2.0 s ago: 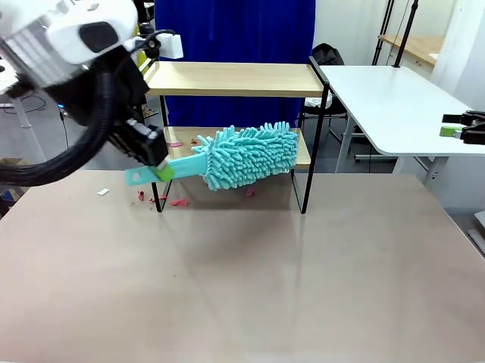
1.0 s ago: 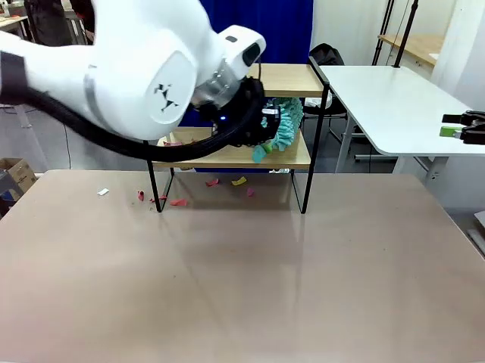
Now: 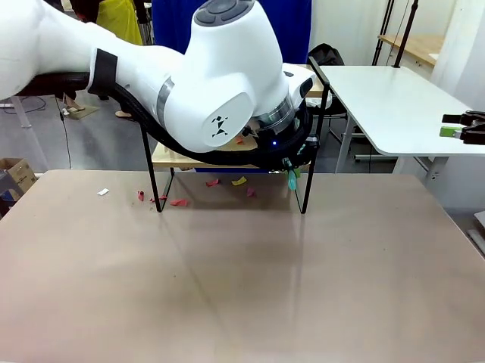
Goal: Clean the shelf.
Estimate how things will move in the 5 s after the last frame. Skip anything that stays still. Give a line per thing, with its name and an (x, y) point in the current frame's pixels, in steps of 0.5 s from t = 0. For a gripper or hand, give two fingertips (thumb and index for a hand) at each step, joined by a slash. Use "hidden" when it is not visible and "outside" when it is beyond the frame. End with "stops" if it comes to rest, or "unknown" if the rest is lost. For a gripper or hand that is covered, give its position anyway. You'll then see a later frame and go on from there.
turquoise microfiber duster: (286, 139) (270, 143) (208, 154) (157, 152) (162, 145) (179, 133) (199, 147) (169, 194) (99, 265) (105, 266) (105, 266)
orange paper scrap: (239, 140) (239, 140) hidden hidden (164, 189) (164, 189) (164, 189) hidden (164, 189) stops
robot's left gripper: (298, 174)/(293, 175) (286, 182)/(281, 183) (220, 199)/(214, 200) (137, 197)/(131, 197) (147, 191)/(141, 190) (166, 161)/(160, 160) (146, 181)/(142, 179) (48, 235)/(49, 230) outside stops

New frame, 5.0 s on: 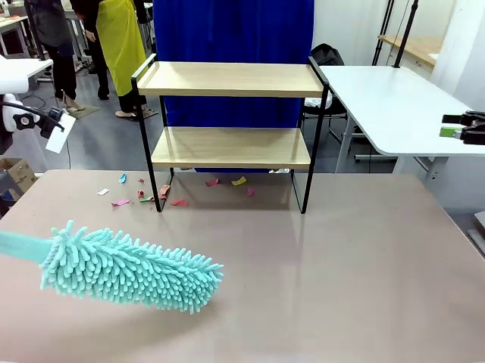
turquoise microfiber duster: (105, 266) (105, 266) (105, 266) (105, 266) (105, 266) (128, 260) (190, 240) (236, 226) (249, 227) (265, 222) (281, 217)
hand on the left: outside outside (217, 165)/(210, 177) (217, 165)/(210, 177) (217, 166)/(211, 178) (216, 166)/(210, 178) (223, 156)/(217, 168) (233, 141)/(227, 154) outside outside outside
robot's left gripper: outside outside outside outside outside outside (122, 257)/(119, 254) (204, 272)/(198, 270) (198, 267)/(192, 265) (241, 272)/(234, 271) (274, 260)/(268, 260)

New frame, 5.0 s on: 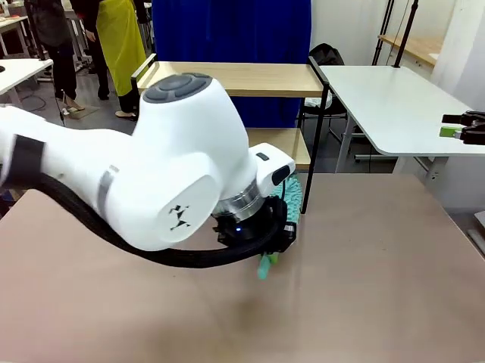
turquoise microfiber duster: (281, 217) (278, 200) (282, 195) (282, 203) (248, 200) (199, 198) (173, 197) (172, 195) (178, 197) (179, 204) (154, 216)
red paper scrap: hidden hidden hidden (179, 203) hidden hidden hidden hidden hidden hidden (152, 202)
robot's left gripper: (274, 260)/(268, 260) (283, 237)/(277, 238) (293, 231)/(288, 232) (294, 242)/(289, 243) (272, 240)/(267, 241) (196, 237)/(191, 238) (163, 230)/(157, 231) (169, 226)/(164, 226) (162, 224)/(157, 224) (145, 233)/(140, 233) (115, 243)/(111, 242)

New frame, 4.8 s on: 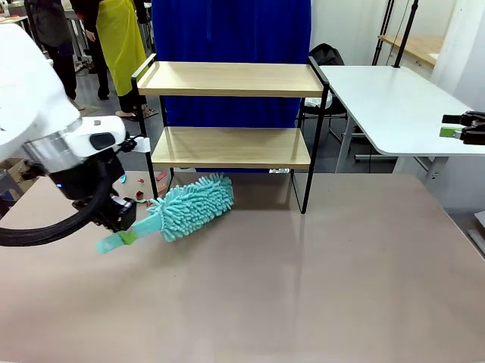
turquoise microfiber duster: (177, 212) (119, 223) (64, 240) (34, 255) (33, 256) (41, 244) (73, 214) (153, 187) (221, 167) (231, 173) (229, 173)
robot's left gripper: (133, 240)/(128, 239) (54, 240)/(52, 238) outside outside outside outside outside (74, 193)/(76, 189) (125, 180)/(126, 175) stops
robot's right gripper: (442, 121)/(441, 131) (442, 121)/(441, 131) (442, 121)/(441, 131) (442, 121)/(441, 131) (442, 121)/(441, 131) (442, 121)/(441, 131) (427, 101)/(433, 112) (397, 106)/(410, 114) (376, 122)/(391, 130) (372, 125)/(387, 134) (330, 155)/(345, 171)

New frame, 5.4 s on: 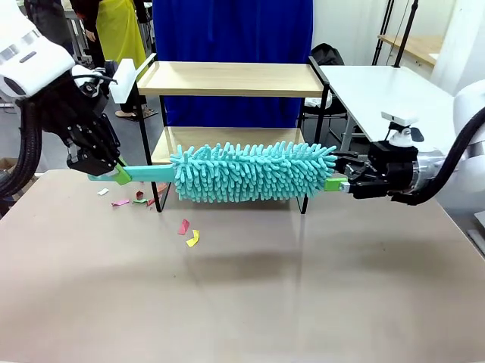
turquoise microfiber duster: (227, 172) (227, 172) (226, 172) (226, 173) (226, 174) (227, 174) (227, 174) (233, 146) (273, 101) (357, 58) (425, 33)
robot's left gripper: (127, 182)/(129, 177) (127, 182)/(129, 177) (126, 182)/(127, 177) (126, 182)/(127, 178) (122, 187)/(128, 171) (108, 171)/(115, 152) outside/(8, 132) outside stops
robot's right gripper: (312, 166)/(326, 184) (289, 162)/(304, 180) (283, 167)/(287, 173) (283, 168)/(286, 172) (284, 168)/(286, 171) (284, 169)/(286, 172) (284, 169)/(286, 172) (284, 168)/(287, 171) (336, 59)/(338, 61) (412, 6)/(411, 6) outside/(483, 36)

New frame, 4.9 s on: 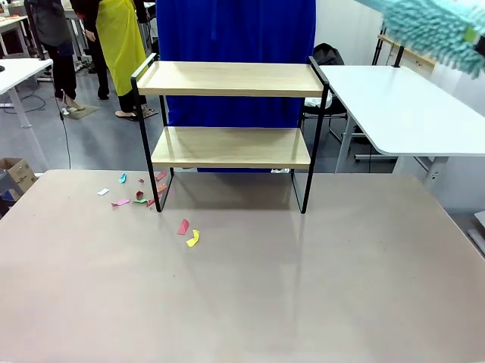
turquoise microfiber duster: (424, 23) (429, 72) (431, 114) (423, 121) (424, 120) (422, 120) (423, 120) (423, 120) (423, 119) (425, 119) (427, 121)
hand on the right: outside outside outside outside (329, 147)/(330, 155) (374, 101)/(368, 118) (383, 92)/(373, 108) (383, 91)/(372, 107) (383, 91)/(373, 106) (386, 91)/(374, 106) (388, 92)/(377, 108)
robot's right gripper: (474, 31)/(469, 31) outside (449, 122)/(444, 121) (445, 126)/(440, 125) (445, 125)/(440, 125) (445, 126)/(440, 125) (445, 125)/(440, 125) (457, 128)/(433, 126) (469, 117)/(446, 111) outside outside

